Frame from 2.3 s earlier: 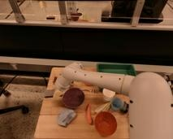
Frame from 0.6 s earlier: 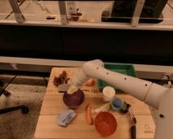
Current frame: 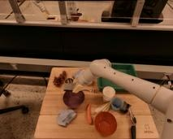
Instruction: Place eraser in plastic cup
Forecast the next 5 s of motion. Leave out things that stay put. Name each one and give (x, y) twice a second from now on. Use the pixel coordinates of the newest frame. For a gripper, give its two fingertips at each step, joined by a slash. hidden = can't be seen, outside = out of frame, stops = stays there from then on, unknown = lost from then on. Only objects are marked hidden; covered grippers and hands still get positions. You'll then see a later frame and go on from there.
grey whiteboard eraser: (70, 87) (75, 88) (79, 88) (84, 89) (89, 90) (94, 91) (98, 92) (102, 93) (106, 95) (108, 96) (110, 97)
robot's right gripper: (73, 85)/(73, 84) (78, 85)/(78, 84) (82, 86)/(82, 85) (87, 87)/(87, 86) (93, 88)/(93, 87) (97, 88)/(97, 87) (101, 89)/(101, 88) (105, 91)/(105, 90) (108, 93)/(108, 92) (111, 94)/(111, 93) (112, 95)/(112, 94)

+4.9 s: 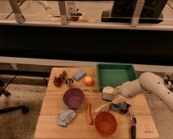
robot's right gripper: (112, 95)/(112, 94) (113, 95)/(113, 94) (114, 95)/(114, 94) (114, 95)/(114, 94) (114, 95)/(114, 94) (114, 95)/(114, 94) (114, 95)/(114, 94) (114, 95)/(114, 94) (114, 95)/(114, 94) (113, 98)/(113, 92) (114, 103)/(113, 88)

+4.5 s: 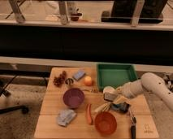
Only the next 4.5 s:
grey whiteboard eraser: (111, 97) (111, 96) (112, 98) (113, 101) stops
robot's right gripper: (113, 98)/(113, 92) (114, 103)/(113, 88) (114, 103)/(114, 88) (114, 103)/(113, 88) (114, 103)/(113, 88) (114, 103)/(113, 88) (114, 103)/(113, 88) (114, 102)/(113, 87) (117, 103)/(116, 88) (119, 105)/(119, 89)

